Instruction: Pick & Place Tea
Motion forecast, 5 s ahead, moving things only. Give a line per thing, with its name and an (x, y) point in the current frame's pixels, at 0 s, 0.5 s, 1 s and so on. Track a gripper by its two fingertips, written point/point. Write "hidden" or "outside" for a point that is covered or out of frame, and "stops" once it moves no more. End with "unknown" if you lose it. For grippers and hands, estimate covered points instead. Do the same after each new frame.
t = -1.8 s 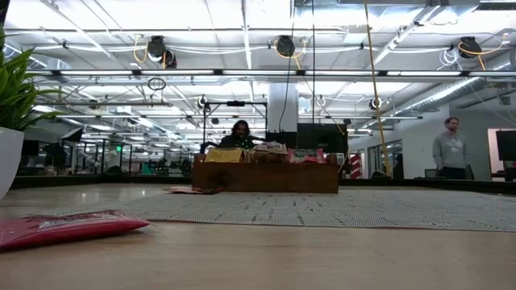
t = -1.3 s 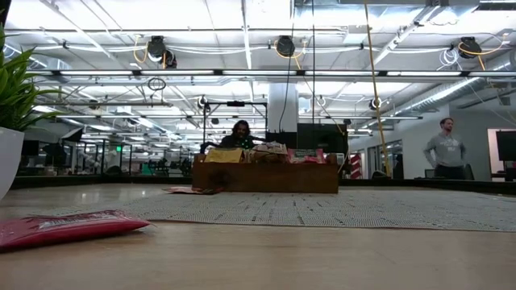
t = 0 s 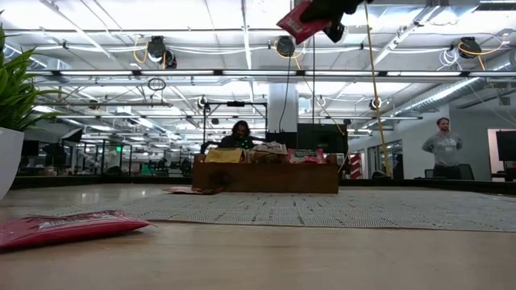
red tea packet: (304, 22) (302, 21) (310, 78) (313, 132) (313, 148) (310, 153) stops
robot's right gripper: (295, 13)/(295, 13) (293, 14)/(293, 14) (299, 66)/(299, 66) (305, 124)/(305, 124) (309, 148)/(309, 148) (310, 145)/(308, 147) (298, 105)/(298, 112) (274, 7)/(277, 28) outside/(279, 16) outside/(278, 4) outside

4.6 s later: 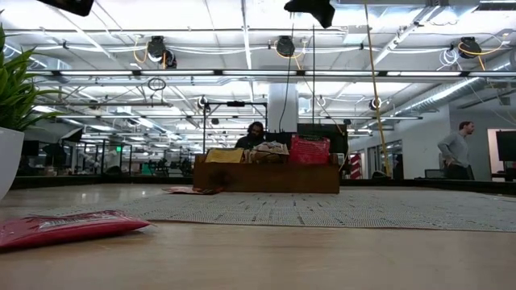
red tea packet: (66, 230) (66, 230) (66, 230) (66, 229) (64, 228) (62, 227) (76, 223) (91, 220) stops
robot's left gripper: outside (123, 13)/outside (117, 93)/(141, 65) (96, 166)/(122, 150) (70, 237)/(96, 231) (45, 275)/(52, 276) (60, 248)/(60, 248) (110, 128)/(110, 128) (97, 118)/(100, 113) (78, 130)/(80, 111) (45, 134)/(46, 128)

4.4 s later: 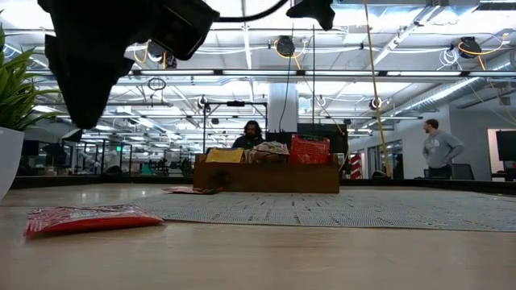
red tea packet: (91, 220) (91, 220) (91, 220) (91, 220) (91, 220) (90, 219) (82, 216) (75, 213) (69, 210) hidden hidden
robot's left gripper: (85, 132)/(90, 120) (37, 134)/(36, 128) (132, 134)/(120, 124) (130, 93)/(87, 90) (155, 136)/(52, 151) (160, 188)/(62, 201) (160, 200)/(52, 215) (95, 240)/(8, 248) (76, 228)/(59, 230) (202, 25)/(197, 23) outside
robot's right gripper: outside/(281, 5) outside/(283, 9) outside/(284, 12) outside/(285, 14) outside/(286, 15) outside/(286, 15) outside/(287, 15) outside/(287, 17) outside/(287, 16) outside/(286, 14) outside

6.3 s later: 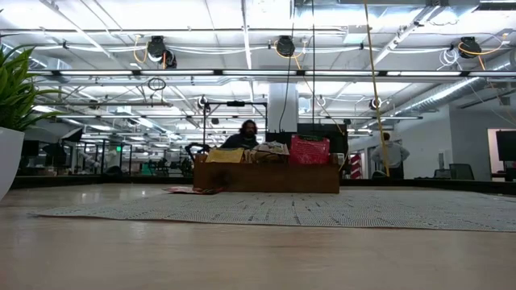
red tea packet: hidden hidden hidden hidden hidden hidden hidden hidden (306, 50) (314, 92) (322, 135)
robot's right gripper: outside outside outside outside outside outside outside outside (310, 49)/(310, 49) (309, 89)/(309, 89) (326, 134)/(326, 134)

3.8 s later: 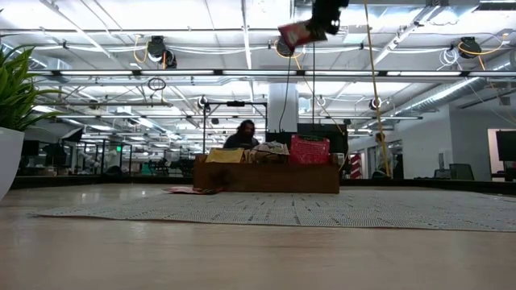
red tea packet: (302, 33) (310, 75) (318, 118) (320, 144) (312, 146) (304, 148) stops
robot's left gripper: outside outside outside outside outside outside outside outside (202, 21)/(201, 5) (182, 74)/(179, 66) (191, 114)/(180, 109)
robot's right gripper: (302, 19)/(302, 19) (306, 75)/(306, 75) (325, 116)/(325, 116) (324, 136)/(324, 136) (319, 137)/(317, 137) (327, 120)/(323, 122) (285, 5)/(288, 17) outside outside outside outside

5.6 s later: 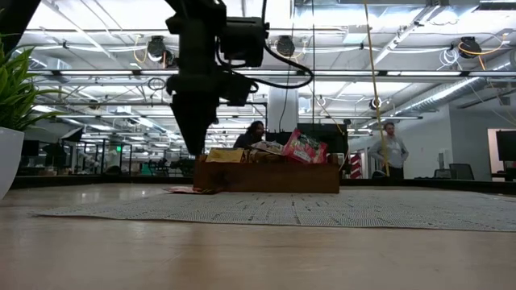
flat red tea packet: (188, 190) (188, 190) (189, 190) (189, 189) (188, 190) (188, 190) (188, 190) (188, 190) (185, 190) (177, 188) (175, 187)
robot's left gripper: (196, 159)/(192, 158) (186, 190)/(185, 190) (199, 194)/(203, 197) (199, 197)/(200, 197) (201, 193)/(201, 193) (197, 190)/(198, 190) (174, 189)/(186, 191) (164, 187)/(200, 191) (154, 198)/(187, 200) (160, 199)/(176, 200) (169, 200)/(171, 200)

